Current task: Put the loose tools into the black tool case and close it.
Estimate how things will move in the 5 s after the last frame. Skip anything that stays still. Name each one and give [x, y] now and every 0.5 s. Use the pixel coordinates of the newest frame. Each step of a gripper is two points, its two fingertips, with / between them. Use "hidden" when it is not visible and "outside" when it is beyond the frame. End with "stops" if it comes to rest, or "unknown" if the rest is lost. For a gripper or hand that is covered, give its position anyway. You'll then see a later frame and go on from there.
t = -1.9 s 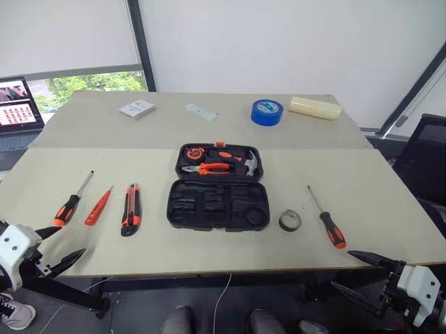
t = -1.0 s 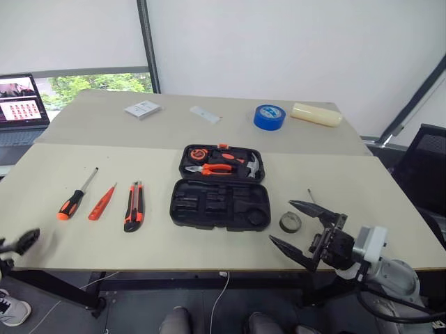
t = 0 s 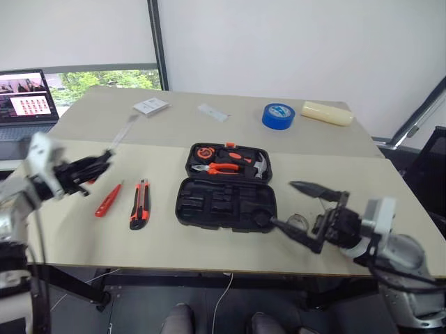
black and orange screwdriver: [107, 153] [191, 174] [209, 181] [211, 184] [213, 188] [211, 189] [213, 189] [209, 189] [210, 190] [203, 190] [207, 189]
black and orange screwdriver: [333, 225] [330, 223] [330, 223] [331, 223] [331, 223] [329, 223] [331, 224] [329, 223] [322, 217] [265, 175] [239, 190]
orange voltage tester pen: [109, 200] [101, 204] [101, 204] [102, 204] [104, 203] [103, 206] [107, 204] [100, 207] [102, 206] [93, 211] [97, 207]
orange and black utility knife: [141, 205] [134, 209] hidden hidden hidden hidden [137, 208] [134, 211] [134, 211] [127, 213] [130, 211]
small black tape roll: [297, 225] [292, 222] [291, 222] [292, 222] [293, 221] [291, 222] [293, 223] [290, 222] [293, 225] [285, 220] [289, 221]
black tool case: [227, 189] [221, 189] [221, 188] [222, 188] [222, 188] [221, 189] [222, 189] [220, 190] [221, 191] [213, 190] [217, 189]
left gripper: [109, 153]/[111, 164] [181, 173]/[182, 180] [198, 179]/[198, 185] [201, 181]/[200, 187] [203, 184]/[203, 189] [189, 181]/[195, 199] [157, 216]/[160, 250] [175, 212]/[177, 249] [179, 205]/[184, 240] [160, 196]/[176, 221] [151, 194]/[169, 216]
right gripper: [289, 183]/[269, 219] [311, 188]/[290, 218] [318, 191]/[297, 218] [322, 194]/[299, 218] [325, 196]/[301, 219] [350, 211]/[321, 228] [392, 266]/[358, 271] [365, 234]/[339, 241] [332, 224]/[324, 231] [278, 176]/[276, 187] [249, 188]/[248, 195]

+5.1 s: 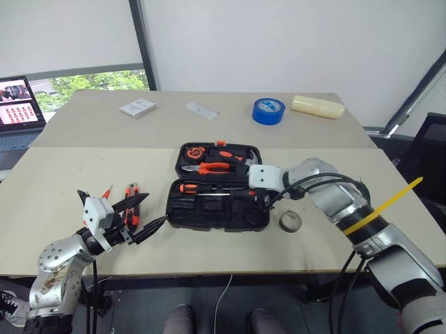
black and orange screwdriver: [234, 193] [231, 195] [229, 197] [223, 198] [226, 198] [229, 196] [227, 199] [228, 198] [230, 197] [233, 197] [234, 197]
orange voltage tester pen: [98, 207] [96, 208] [93, 210] [89, 212] [91, 212] [96, 207] [91, 211] [108, 207] [204, 191] [198, 199] [199, 200]
orange and black utility knife: [131, 210] [129, 211] [127, 212] [122, 214] [123, 214] [129, 209] [123, 214] [125, 213] [127, 212] [130, 210] [132, 209]
left gripper: [149, 193]/[168, 216] [150, 191]/[169, 211] [149, 187]/[170, 206] [147, 189]/[168, 208] [72, 217]/[102, 227] [22, 233]/[56, 233] [76, 207]/[98, 209] [108, 203]/[112, 207] [193, 189]/[194, 196] [189, 196]/[188, 202] [197, 199]/[195, 205]
right gripper: [243, 191]/[242, 198] [236, 191]/[235, 197] [227, 192]/[227, 197] [222, 193]/[221, 198] [256, 182]/[251, 200] [284, 200]/[272, 233] [265, 174]/[255, 213] [271, 175]/[263, 215] [295, 175]/[285, 211] [293, 181]/[285, 218] [291, 183]/[282, 219]

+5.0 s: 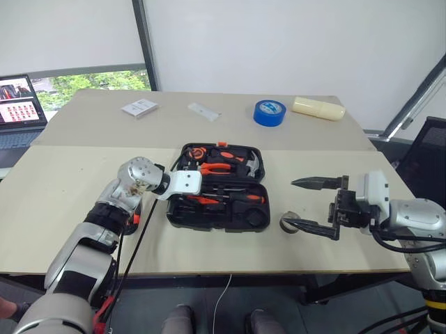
orange and black utility knife: [132, 209] [132, 209] [132, 209] [129, 211] [126, 214] [127, 213] [127, 213] [137, 208] [169, 188] [200, 207] [209, 217]
left gripper: [197, 199]/[195, 205] [199, 198]/[197, 204] [202, 197]/[199, 202] [152, 200]/[161, 210] [88, 204]/[113, 219] [101, 210]/[127, 215] [117, 220]/[142, 218] [130, 213]/[145, 214] [164, 184]/[171, 197] [189, 201]/[193, 217] [194, 212]/[194, 224]
right gripper: [291, 183]/[282, 219] [289, 185]/[281, 220] [288, 186]/[279, 221] [292, 189]/[282, 223] [296, 191]/[286, 226] [282, 187]/[276, 225] [272, 184]/[270, 225] [273, 188]/[271, 228] [291, 196]/[284, 232] [299, 203]/[290, 239] [303, 209]/[293, 245]

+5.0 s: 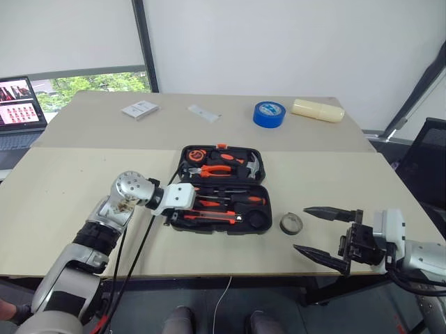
small black tape roll: [291, 224] [291, 224] [290, 223] [291, 224] [289, 223] [289, 223] [289, 223] [291, 225] [259, 218] [256, 219] [255, 220]
left gripper: [194, 212]/[194, 224] [203, 192]/[201, 213] [209, 213]/[208, 217] [208, 216]/[206, 221] [197, 198]/[199, 217] [174, 217]/[177, 249] [183, 216]/[186, 250] [181, 210]/[185, 245] [179, 209]/[183, 241] [176, 207]/[182, 239] [172, 196]/[175, 213]
right gripper: [303, 209]/[293, 245] [302, 208]/[292, 243] [299, 209]/[289, 243] [299, 214]/[289, 248] [317, 215]/[302, 246] [333, 234]/[316, 260] [300, 221]/[291, 245] [289, 224]/[284, 233] [256, 217]/[252, 225] [254, 217]/[252, 229] [255, 199]/[254, 207]

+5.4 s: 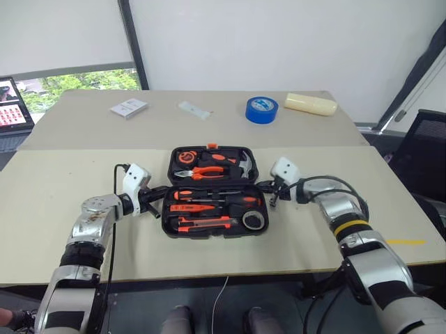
black and orange screwdriver: [203, 194] [201, 206] [199, 208] [200, 207] [201, 202] hidden hidden hidden hidden hidden hidden
black and orange screwdriver: [230, 201] [230, 214] [229, 216] [230, 215] [231, 209] hidden hidden hidden hidden hidden hidden
orange voltage tester pen: [193, 207] [191, 221] [190, 223] [191, 222] [192, 216] hidden hidden hidden hidden hidden hidden
orange and black utility knife: [204, 223] [203, 238] [202, 240] [203, 240] [203, 234] [202, 243] hidden hidden hidden hidden hidden
small black tape roll: [253, 221] [255, 235] [254, 237] [255, 237] [254, 230] [256, 242] hidden hidden hidden hidden hidden
black tool case: [215, 193] [214, 205] [213, 207] [214, 207] [214, 192] [217, 221] [216, 230] [214, 221] [209, 205] stops
left gripper: [169, 187]/[169, 192] [148, 190]/[155, 197] [165, 182]/[167, 187] [173, 180]/[173, 184] [166, 171]/[169, 176] [148, 201]/[158, 213] [158, 186]/[164, 194] [166, 187]/[168, 192] [167, 194]/[169, 197] [215, 192]/[217, 195] [219, 195]/[220, 198]
right gripper: [256, 184]/[256, 189] [269, 189]/[264, 197] [254, 182]/[252, 188] [251, 181]/[249, 186] [258, 170]/[257, 175] [272, 202]/[270, 213] [273, 251]/[270, 260] [258, 248]/[256, 254] [251, 213]/[249, 216] [256, 218]/[256, 221] [236, 225]/[236, 228]

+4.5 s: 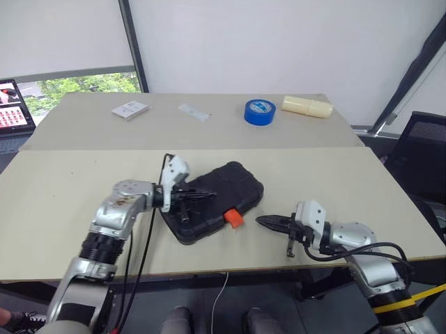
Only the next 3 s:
black tool case: [210, 203] [210, 205] [208, 205] [205, 204] stops
left gripper: [215, 192]/[217, 195] [219, 195]/[220, 198] [217, 194]/[219, 197] [215, 193]/[217, 196] [214, 195]/[216, 198] [173, 200]/[181, 214] [124, 221]/[143, 242]
right gripper: [256, 218]/[256, 221] [236, 225]/[236, 228] [229, 227]/[229, 230] [228, 222]/[227, 225] [225, 210]/[226, 213] [261, 209]/[257, 225] [298, 208]/[289, 239]

